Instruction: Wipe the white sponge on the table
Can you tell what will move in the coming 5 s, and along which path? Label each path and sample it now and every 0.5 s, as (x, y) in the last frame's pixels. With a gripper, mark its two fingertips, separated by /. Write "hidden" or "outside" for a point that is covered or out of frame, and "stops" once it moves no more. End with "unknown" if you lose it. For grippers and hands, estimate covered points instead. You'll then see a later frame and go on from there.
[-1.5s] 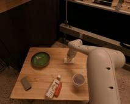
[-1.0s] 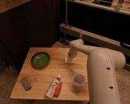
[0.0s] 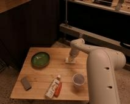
white sponge: (70, 60) (74, 61) (78, 62) (80, 64) stops
white labelled plastic bottle: (53, 88) (51, 87) (50, 87) stops
robot's right gripper: (70, 60)/(71, 59) (73, 59)/(74, 59) (79, 60)/(79, 60) (79, 63)/(79, 63) (79, 64)/(80, 64) stops

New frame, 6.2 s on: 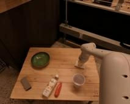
white sponge: (80, 65) (79, 65) (78, 65) (77, 65) (77, 65) (76, 65) (75, 65) (74, 65) (74, 65) (73, 65) (72, 65)
robot's right gripper: (79, 64)/(80, 64) (79, 64)/(80, 64) (79, 64)/(80, 64) (79, 64)/(80, 64) (79, 64)/(80, 64) (79, 64)/(80, 64) (78, 67)/(78, 66) (77, 67)/(78, 66) (74, 66)/(75, 66) (73, 64)/(74, 64) (72, 64)/(72, 63)

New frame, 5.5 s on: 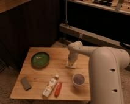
white sponge: (71, 65) (70, 64) (69, 63) (68, 62) (67, 61) (68, 60) (70, 59) (74, 60) (76, 61) (77, 64) (78, 69)
robot's right gripper: (70, 64)/(70, 63) (68, 64)/(68, 64) (66, 63)/(66, 63) (66, 62)/(66, 61) (65, 60)/(65, 60) (65, 58)/(66, 57) (69, 57)/(69, 57) (73, 58)/(73, 58) (76, 59)/(76, 59) (76, 62)/(77, 62) (77, 66)/(78, 66)

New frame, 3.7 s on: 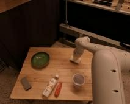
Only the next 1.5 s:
white sponge: (76, 60) (77, 62) (78, 66) (78, 69)
robot's right gripper: (74, 58)/(75, 58) (76, 60)/(77, 60) (77, 64)/(77, 64) (77, 67)/(77, 67)

